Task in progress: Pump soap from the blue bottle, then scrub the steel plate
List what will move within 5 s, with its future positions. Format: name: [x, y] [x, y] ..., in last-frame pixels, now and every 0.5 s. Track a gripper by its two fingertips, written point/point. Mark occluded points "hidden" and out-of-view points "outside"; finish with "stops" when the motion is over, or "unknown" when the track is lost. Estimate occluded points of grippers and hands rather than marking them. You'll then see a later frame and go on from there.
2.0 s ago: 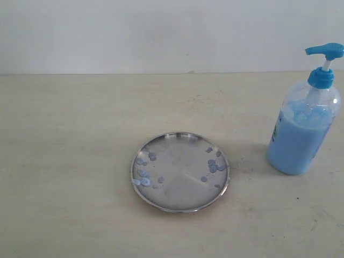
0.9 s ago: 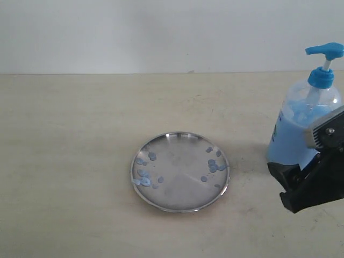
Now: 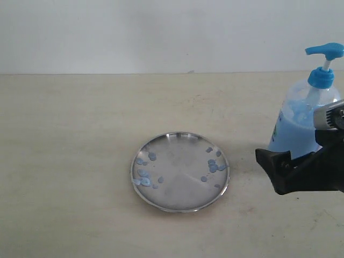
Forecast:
blue soap pump bottle: [304, 121] [304, 121] [304, 121] [296, 118] [291, 117] [267, 117] [262, 117] [259, 117] [254, 117] [250, 117] [249, 116]
robot's left gripper: outside outside outside outside outside outside outside outside [87, 51]/[89, 51] [197, 27]/[199, 28] [228, 33]/[229, 34]
robot's right gripper: [260, 153]/[313, 135] [288, 133]/outside [276, 139]/[331, 127] [263, 133]/[303, 123] [248, 133]/[285, 122] [237, 136]/[270, 118] [237, 136]/[270, 118] [233, 139]/[264, 119] [232, 141]/[262, 120] [228, 144]/[257, 121] [229, 145]/[257, 122]

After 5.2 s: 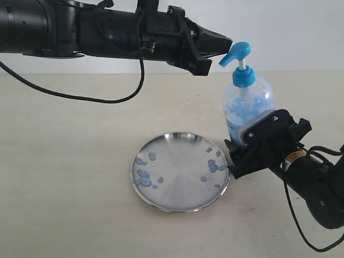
blue soap pump bottle: [250, 116] [253, 116] [254, 116] [254, 116] [256, 116] [257, 116] [260, 117] stops
robot's left gripper: [227, 46]/[229, 47] [240, 14]/[241, 15] [259, 36]/[260, 37] [262, 34]/[263, 36] [262, 47]/[263, 48] [264, 48]/[265, 49] [230, 10]/[232, 11] outside [18, 17]/[21, 18] outside outside
robot's right gripper: [228, 144]/[257, 124] [229, 143]/[259, 125] [229, 143]/[259, 125] [229, 143]/[260, 125] [230, 143]/[261, 126] [230, 144]/[261, 127] [230, 142]/[262, 129] [226, 146]/[266, 131] [228, 148]/[270, 133] [242, 129]/[292, 114] outside

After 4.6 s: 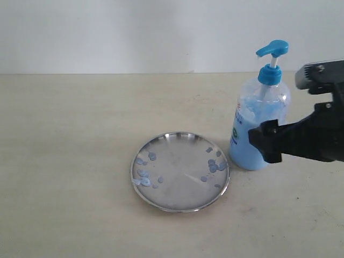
robot's left gripper: outside outside outside [84, 95]/[86, 96] [147, 153]/[148, 154] [179, 114]/[180, 115] [204, 148]/[206, 149] [143, 172]/[144, 173] [186, 172]/[187, 173] [193, 111]/[194, 112] [171, 120]/[172, 121]
robot's right gripper: [250, 133]/[303, 122] outside outside outside outside outside stops

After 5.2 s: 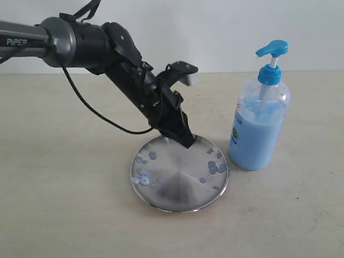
robot's left gripper: [191, 141]/[192, 142] [153, 81]/[155, 82] [9, 62]/[12, 63] outside outside outside outside outside stops

